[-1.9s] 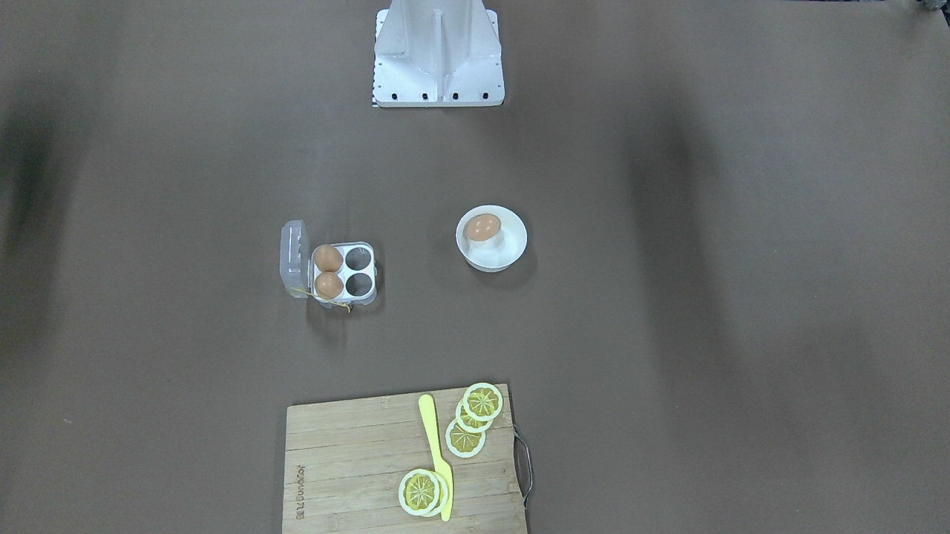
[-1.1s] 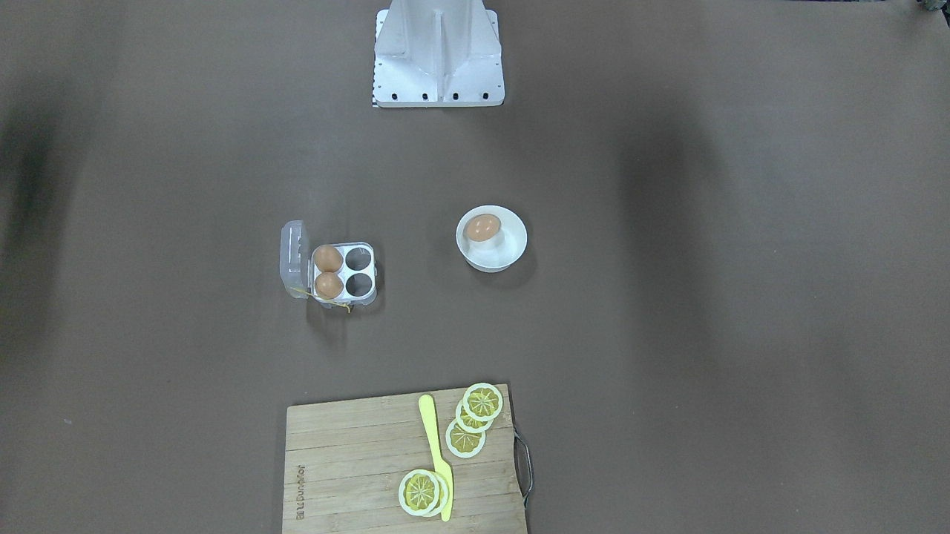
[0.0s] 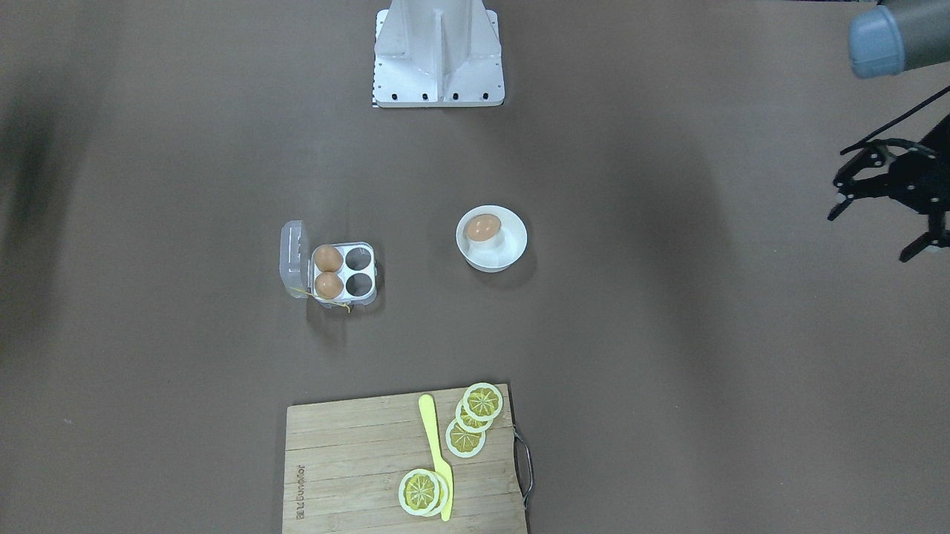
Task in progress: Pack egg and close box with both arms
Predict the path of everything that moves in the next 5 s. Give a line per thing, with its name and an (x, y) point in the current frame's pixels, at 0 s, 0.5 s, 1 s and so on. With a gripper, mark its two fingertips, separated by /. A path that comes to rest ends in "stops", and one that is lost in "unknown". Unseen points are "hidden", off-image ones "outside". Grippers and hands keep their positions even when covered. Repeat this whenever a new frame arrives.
robot's left gripper: (846, 263)/(784, 223) (692, 255)/(642, 213) (609, 242)/(566, 201) (575, 254)/(533, 213) (537, 257)/(502, 218) (516, 256)/(491, 225) (513, 262)/(488, 231) (508, 260)/(485, 229) (507, 259)/(483, 227) (503, 253)/(480, 222) (499, 248)/(476, 217)

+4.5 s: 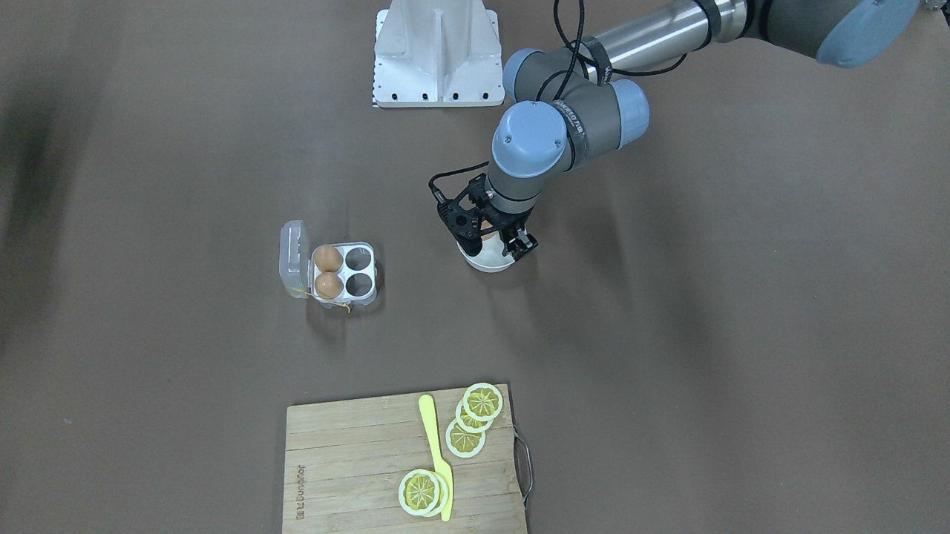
brown egg: (482, 227) (482, 227) (482, 227) (483, 227) (484, 229) (485, 231) (486, 234) (486, 238) (487, 241) (481, 243) (455, 243)

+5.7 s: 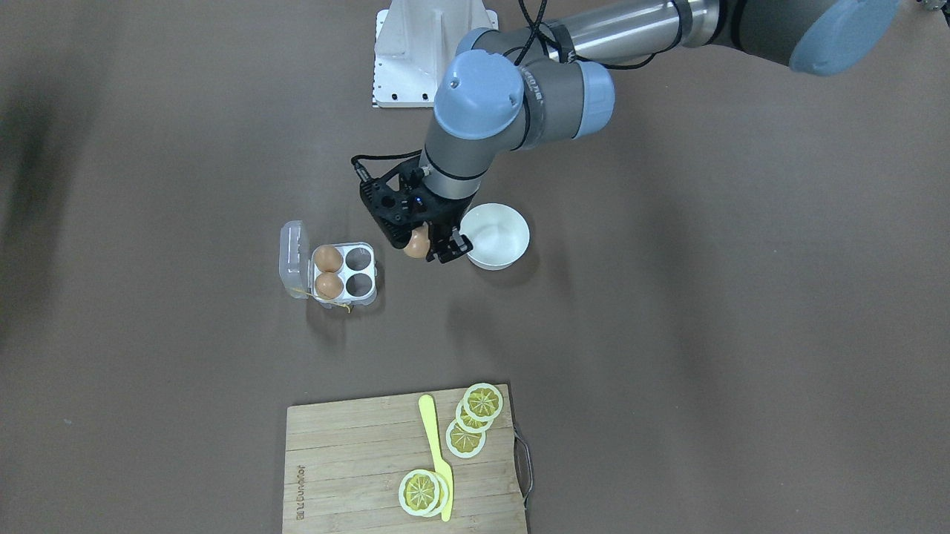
brown egg: (417, 243) (379, 250) (361, 253) (354, 254) (348, 255) (351, 256) stops
robot's left gripper: (427, 256)/(411, 233) (374, 268)/(358, 244) (362, 264)/(348, 241) (363, 269)/(349, 248) (357, 268)/(343, 247) (362, 274)/(334, 233) (385, 295)/(349, 252) (535, 326)/(488, 280) (746, 316)/(689, 273) (915, 270)/(854, 244) outside/(901, 222)

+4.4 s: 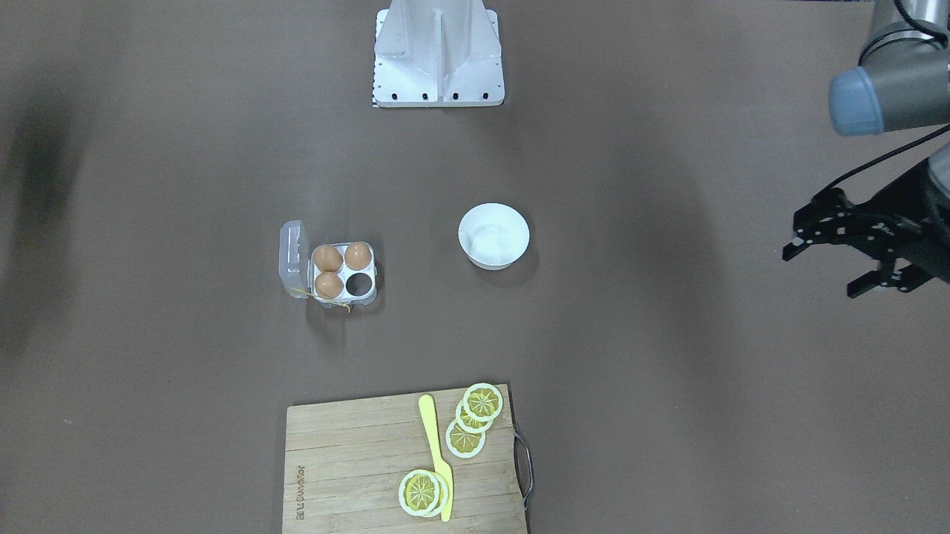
robot's left gripper: (881, 282)/(820, 251) outside/(896, 226) outside/(905, 217) outside/(919, 214) outside/(922, 211) outside/(927, 209) outside/(926, 199) stops
robot's right gripper: outside outside outside (37, 229)/(8, 241) (132, 217)/(132, 217) (204, 224)/(204, 224) (234, 243)/(234, 243) (255, 266)/(255, 266) (296, 263)/(296, 263) (332, 269)/(332, 270) (308, 283)/(287, 295)

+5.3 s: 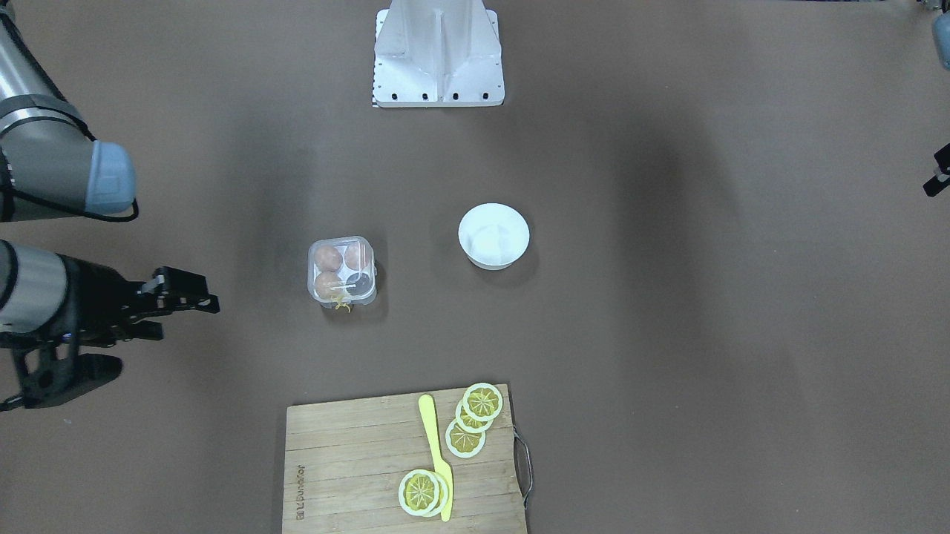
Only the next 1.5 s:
robot's right gripper: (219, 303)/(170, 327) (34, 330)/outside outside outside

